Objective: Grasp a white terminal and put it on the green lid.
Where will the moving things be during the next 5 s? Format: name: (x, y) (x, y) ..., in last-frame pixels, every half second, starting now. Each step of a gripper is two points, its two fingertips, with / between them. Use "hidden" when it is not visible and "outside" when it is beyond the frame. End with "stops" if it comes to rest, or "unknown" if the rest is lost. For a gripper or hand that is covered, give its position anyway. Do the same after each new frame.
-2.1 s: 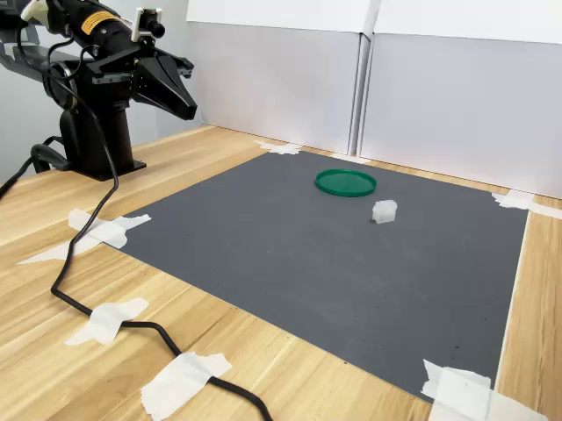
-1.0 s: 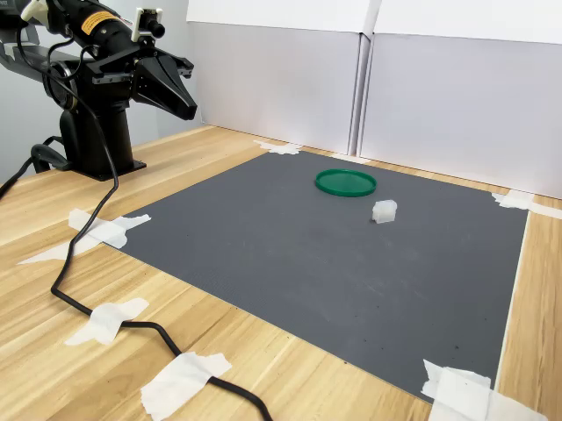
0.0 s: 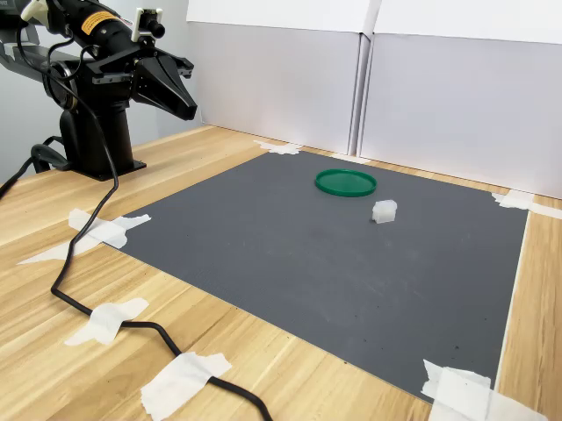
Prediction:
black robot gripper: (190, 117)/(194, 111) (190, 109)/(194, 103) (192, 75)/(196, 70) (203, 67)/(210, 62) (241, 94)/(253, 84) (279, 122)/(295, 107) (330, 150)/(344, 133) (376, 182)/(382, 164) (377, 202)/(383, 183) (380, 210)/(385, 191) (381, 225)/(387, 205)

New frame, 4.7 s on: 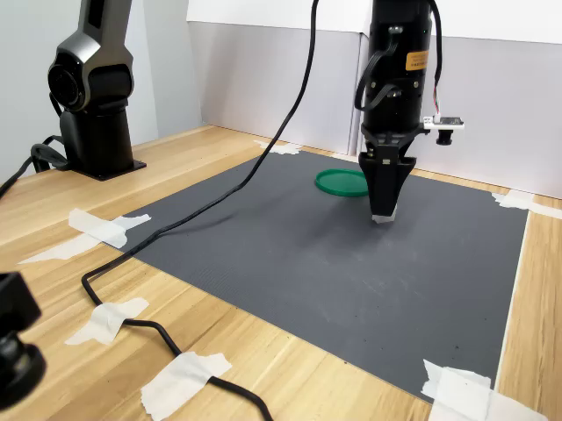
white terminal: (384, 211) hidden (385, 212) hidden (355, 148) (328, 164) (294, 183) stops
black robot gripper: (382, 214)/(387, 195) (380, 232)/(386, 212) (385, 225)/(387, 218) (386, 198)/(389, 190) (362, 165)/(360, 159) (352, 165)/(349, 158) (346, 175)/(342, 165) (313, 153)/(306, 140) (296, 149)/(288, 137) (294, 175)/(286, 162) (296, 189)/(289, 174)

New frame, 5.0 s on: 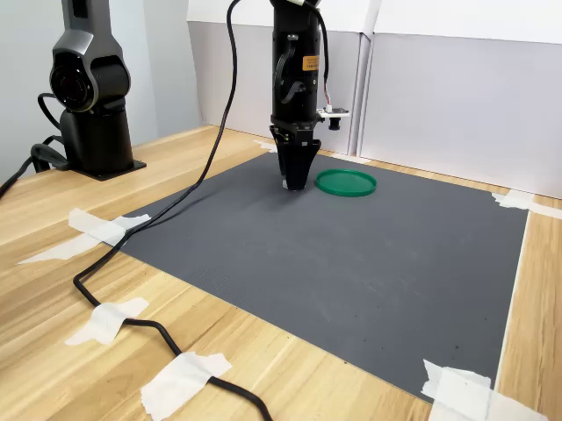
white terminal: (294, 183) (294, 183) (295, 183) (297, 179) (313, 159) (353, 158) (350, 169) (349, 178) stops
black robot gripper: (296, 189)/(289, 174) (294, 189)/(292, 180) (294, 190)/(293, 182) (295, 186)/(295, 179) (312, 166)/(312, 160) (354, 166)/(352, 160) (352, 177)/(349, 168) (355, 173)/(351, 164) (371, 104)/(368, 96) (273, 40)/(278, 30) (211, 75)/(217, 66)

